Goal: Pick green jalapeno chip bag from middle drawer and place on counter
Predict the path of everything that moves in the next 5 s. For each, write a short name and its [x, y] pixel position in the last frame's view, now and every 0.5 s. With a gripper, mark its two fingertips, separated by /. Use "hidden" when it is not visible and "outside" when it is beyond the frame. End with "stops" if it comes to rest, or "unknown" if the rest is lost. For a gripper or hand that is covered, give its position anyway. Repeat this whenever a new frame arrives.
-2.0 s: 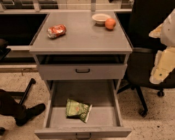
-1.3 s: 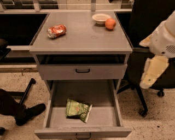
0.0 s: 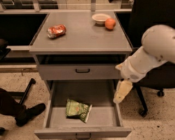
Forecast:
robot gripper: [116, 67]/[116, 102] [104, 79]/[102, 110] [100, 82]/[97, 112] [100, 82]/[97, 112] [102, 88]/[98, 116] [101, 91]/[94, 118] [99, 89]/[92, 114] [97, 91]/[90, 115] [93, 95]/[87, 119] [89, 98]/[84, 121] [84, 100]/[81, 124]

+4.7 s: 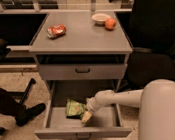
green jalapeno chip bag: [78, 110] [78, 110] [78, 111] [77, 112] [76, 113] [75, 109] [69, 100] [65, 94] [65, 88] [59, 71] [59, 58]
robot gripper: [87, 99]/[83, 122] [83, 100]/[80, 124] [81, 102]/[78, 124] [78, 105]/[77, 121] [78, 107]/[76, 116] [76, 106]/[75, 110] [71, 98]/[70, 102] [67, 92]/[66, 95] [67, 86]/[66, 90] [61, 69]/[60, 73] [61, 57]/[60, 61]

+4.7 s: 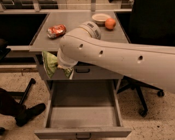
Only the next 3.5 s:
green jalapeno chip bag: [57, 65] [60, 55] [63, 45] [67, 38] [76, 38] [78, 39] stops
robot gripper: [59, 64]/[58, 67] [62, 54]/[61, 57] [65, 44]/[64, 47] [69, 37]/[68, 40] [77, 36]/[76, 39] [78, 37]/[77, 40] stops

